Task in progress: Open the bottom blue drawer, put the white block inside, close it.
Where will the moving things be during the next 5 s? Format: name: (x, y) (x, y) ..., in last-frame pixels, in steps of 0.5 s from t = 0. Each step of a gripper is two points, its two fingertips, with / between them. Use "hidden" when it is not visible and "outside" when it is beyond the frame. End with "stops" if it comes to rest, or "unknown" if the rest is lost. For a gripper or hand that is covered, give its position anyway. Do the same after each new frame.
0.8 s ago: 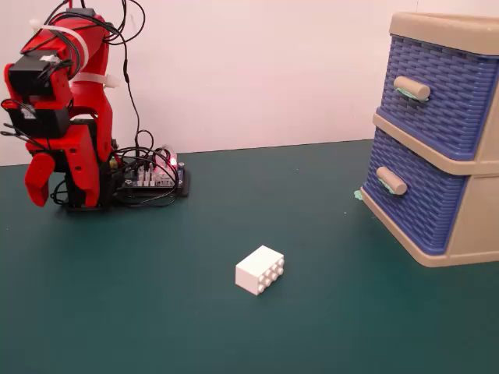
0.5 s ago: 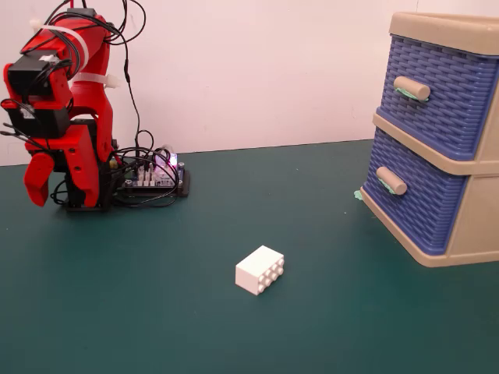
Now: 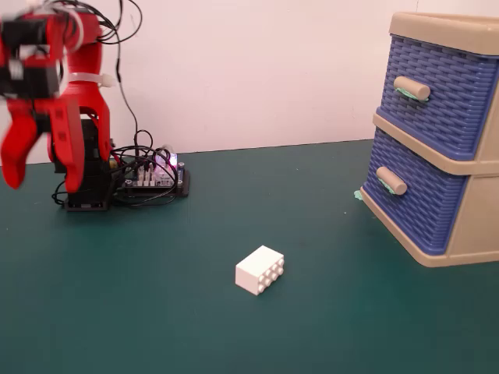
blue drawer with beige handle: (456, 183) (456, 183) (456, 183) (456, 183) (456, 183) (431, 185) (390, 188) (380, 189) stops
gripper: (25, 205)/(65, 204) (235, 147)/(263, 122) (345, 197)/(352, 164) (394, 196)/(396, 164) (405, 184)/(407, 169) (393, 184)/(394, 178) (320, 183)/(323, 174) (231, 142)/(253, 115) (221, 215)/(252, 218) (254, 272)/(287, 276) (249, 291)/(282, 299)

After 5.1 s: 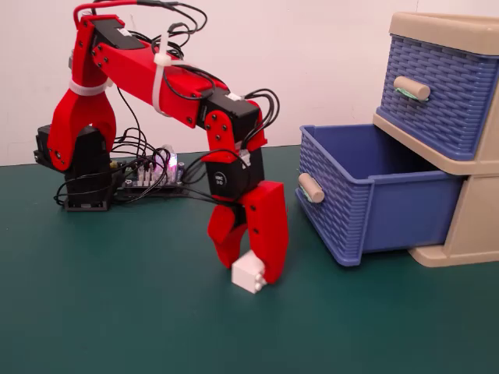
white block: (254, 270) (299, 190) (344, 110) hidden hidden hidden hidden hidden hidden hidden hidden
blue drawer with beige handle: (380, 189) (380, 189) (380, 189) (380, 189) (380, 189) (381, 189) (441, 184) (456, 183) stops
gripper: (249, 291)/(279, 299) (263, 156)/(283, 152) (361, 105)/(376, 92) (378, 101)/(401, 73) (281, 106)/(314, 87) (292, 180)/(323, 166) (374, 194)/(398, 172) (385, 167)/(407, 142) (151, 94)/(196, 75) (24, 221)/(64, 219) (49, 223)/(84, 220)

